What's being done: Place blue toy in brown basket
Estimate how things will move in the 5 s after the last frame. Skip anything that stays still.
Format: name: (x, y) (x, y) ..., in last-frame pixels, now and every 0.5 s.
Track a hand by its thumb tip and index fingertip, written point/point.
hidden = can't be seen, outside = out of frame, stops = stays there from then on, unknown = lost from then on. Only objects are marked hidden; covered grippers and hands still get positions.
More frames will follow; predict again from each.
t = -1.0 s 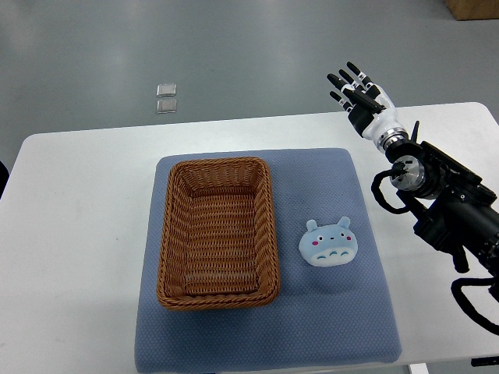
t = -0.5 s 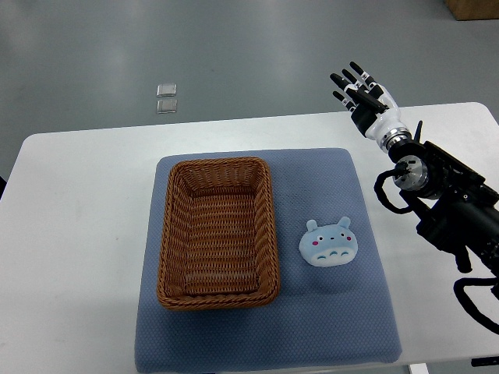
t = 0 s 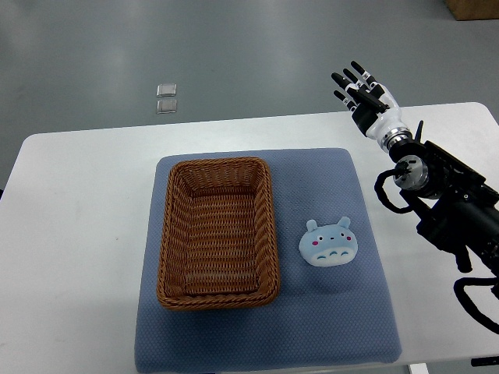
blue plush toy: (328, 245) (328, 245) (328, 245) (328, 245) (328, 245) (328, 245) (330, 246) (335, 249) (339, 252) (356, 263) (352, 259)
white and black robot hand: (348, 89)/(352, 62) (356, 80)/(361, 50) (364, 76)/(367, 37) (339, 127)/(329, 75) (348, 195)/(298, 158) (354, 221)/(295, 192) (346, 250)/(293, 223) (342, 260)/(299, 240) (338, 270)/(304, 257) (331, 267)/(316, 272) (331, 271)/(291, 252)

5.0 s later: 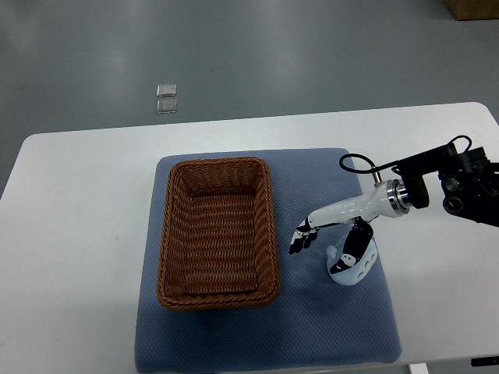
blue plush toy: (352, 259) (352, 259) (351, 257) (352, 260) (355, 264) (352, 233) (299, 194) (244, 201) (221, 221) (210, 228) (203, 231)
white and black robot hand: (331, 271)/(291, 252) (341, 247)/(300, 227) (367, 253)/(323, 232) (358, 273)/(320, 253) (349, 276)/(329, 265) (341, 244)/(327, 238) (285, 202)/(271, 198) (229, 208)/(215, 202) (219, 236)/(190, 212) (224, 209)/(191, 166) (255, 143)/(237, 92)

